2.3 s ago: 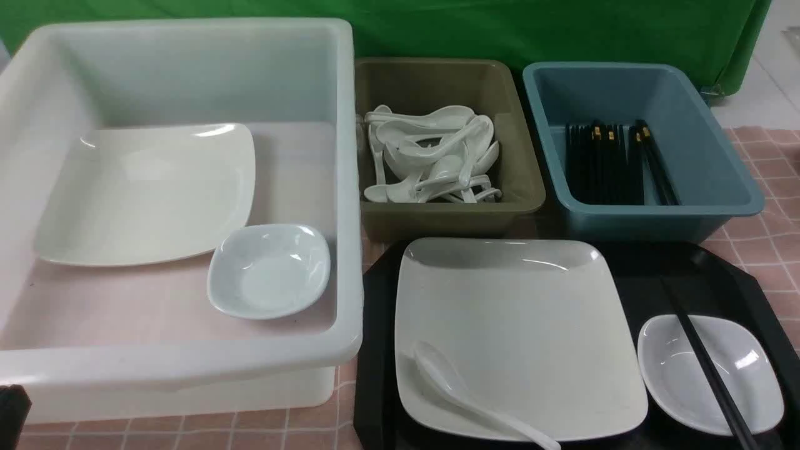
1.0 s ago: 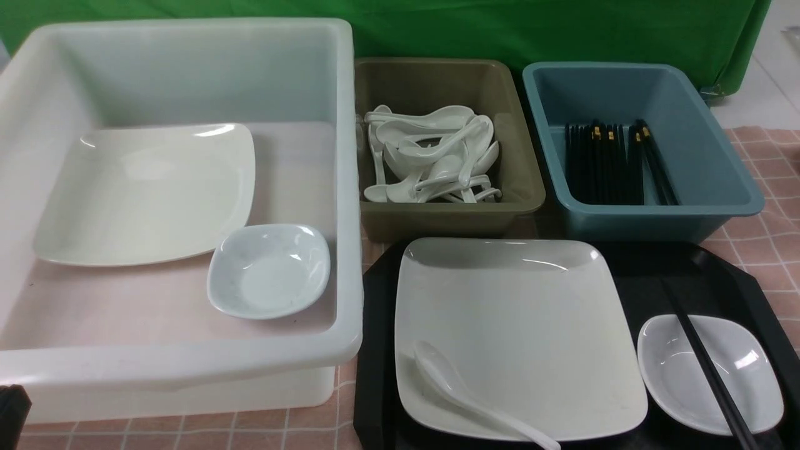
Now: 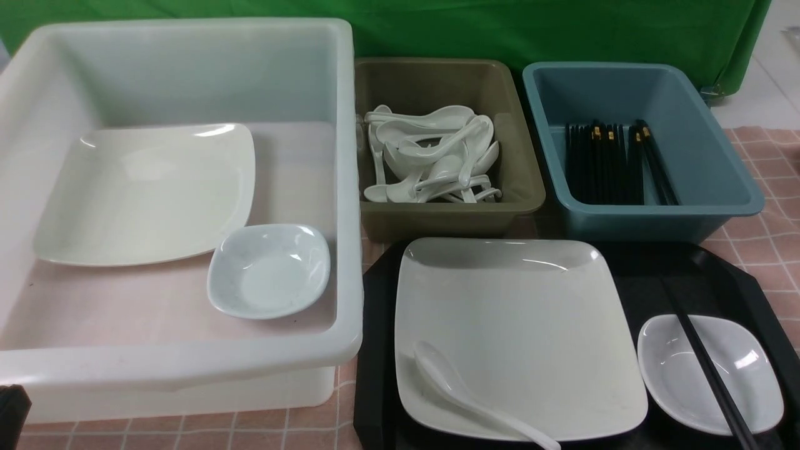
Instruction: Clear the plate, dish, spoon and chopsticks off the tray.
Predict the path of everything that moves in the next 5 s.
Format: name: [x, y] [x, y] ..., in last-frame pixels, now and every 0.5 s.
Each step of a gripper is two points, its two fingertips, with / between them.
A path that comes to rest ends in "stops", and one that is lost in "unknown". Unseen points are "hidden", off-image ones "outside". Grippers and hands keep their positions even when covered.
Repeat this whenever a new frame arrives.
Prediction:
black chopsticks: [714, 374] [714, 374] [714, 374] [714, 374] [715, 389] [758, 312] [682, 72] [631, 82] [611, 152] [608, 166] [608, 166]
robot's right gripper: outside outside [749, 422]/[799, 415] [682, 362]/[730, 345] [694, 381]/[706, 376] [732, 313]/[747, 309] outside [615, 56]/[627, 58] [651, 84]/[668, 84] outside outside

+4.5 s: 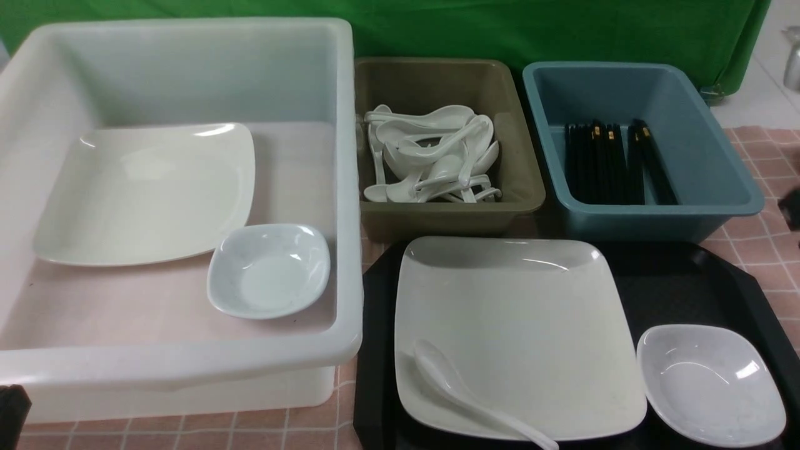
white soup spoon: [475, 397] [475, 397] [475, 397] [475, 397] [475, 397] [475, 397] [475, 397] [475, 397] [475, 397] [475, 397] [473, 378]
robot's left gripper: [14, 397]/[16, 397] [8, 396]/[10, 396] [16, 384]/[18, 384] [17, 384]/[19, 384] [17, 384]/[19, 384] [6, 360]/[6, 359] [111, 246]/[112, 246] [392, 326]/[394, 327] [454, 381]/[467, 408] [480, 370]/[477, 404] [491, 391]/[487, 424]
robot's right gripper: outside outside [789, 443]/[796, 441] [581, 423]/[609, 398] [476, 390]/[510, 353] [568, 384]/[577, 373] [696, 363]/[705, 352] outside outside stops

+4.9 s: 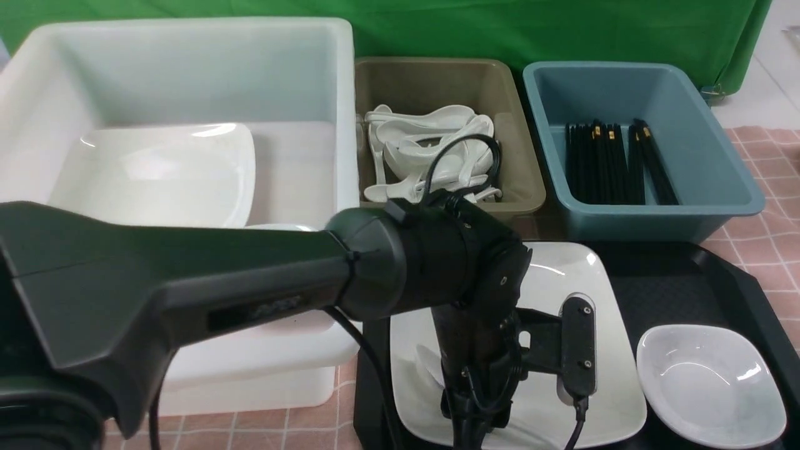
white soup spoon: [475, 404] [461, 212] [447, 38] [437, 104] [428, 165] [428, 165] [428, 165] [428, 165] [428, 165] hidden [428, 165]
small white dish: [711, 385] [711, 385] [711, 385] [711, 385] [711, 385] [712, 386] [712, 385] [710, 343] [638, 285] [379, 183] [220, 210]
robot's left gripper: [488, 390]/[483, 424] [502, 358]/[503, 363] outside [440, 48]/[459, 46] [431, 53]/[443, 54] [306, 59]/[307, 60] [309, 151]/[310, 151] [321, 150]/[322, 150] [322, 53]/[323, 54] outside outside
robot's right gripper: outside outside outside [795, 383]/outside [786, 421]/[789, 418] [671, 417]/[698, 375] [634, 418]/[653, 376] [652, 399]/[660, 382] [665, 265]/[672, 258] [413, 158]/[418, 151] [241, 205]/[242, 196]

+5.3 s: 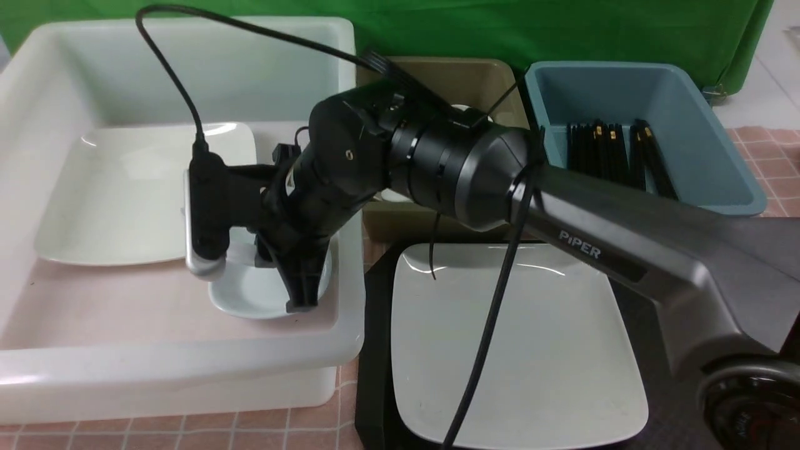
white square plate: [512, 345] [512, 345] [512, 345] [512, 345] [512, 345] [512, 345] [514, 345] [528, 342] [542, 340] [549, 341] [533, 338]
robot's left gripper: outside outside outside [190, 55]/[191, 54] [368, 365]/[383, 371] outside [438, 419]/outside [441, 418]/[438, 447] [521, 448]/outside outside outside
robot's right gripper: [269, 239]/[269, 230] [265, 244]/[266, 203] [379, 113]/[381, 108] [726, 203]/[729, 200] outside stops

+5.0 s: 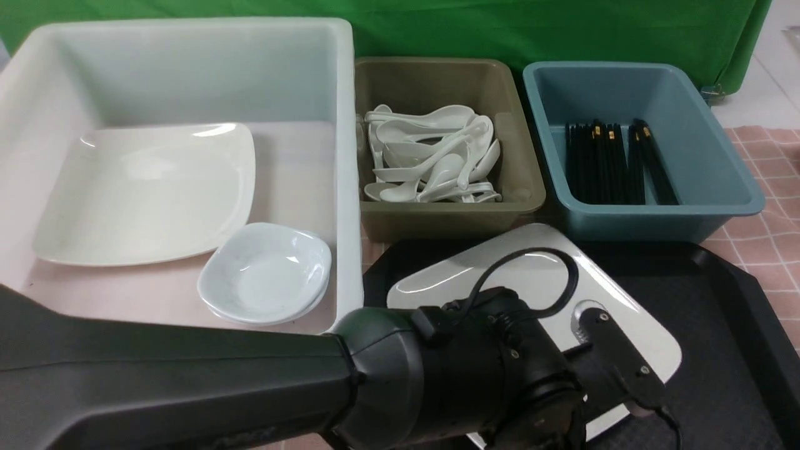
white square plate: [532, 337] [531, 337] [531, 337] [531, 337] [535, 337] [538, 337] [542, 336] [562, 339] [605, 320] [508, 218] [208, 62]
robot's left gripper: outside outside outside outside outside [490, 442]/[513, 413] [492, 440]/[506, 422] [511, 412]/[513, 409] [526, 395]/[527, 393] [503, 284]/[505, 282] [57, 39]/[60, 37]

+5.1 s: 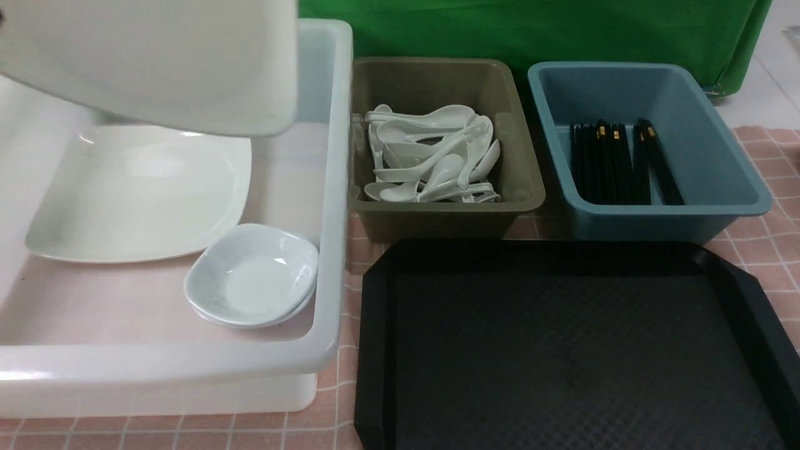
white square plate: [148, 31] [98, 72] [115, 132] [121, 147] [142, 173] [148, 184] stops
robot's left gripper: outside outside [10, 114]/[12, 113] [23, 132]/[27, 130] outside/[35, 141] [16, 85]/[19, 84] [168, 28]/[168, 28] [204, 31]/[204, 31] [206, 30]/[206, 30] [212, 28]/[212, 28] [183, 93]/[183, 93]

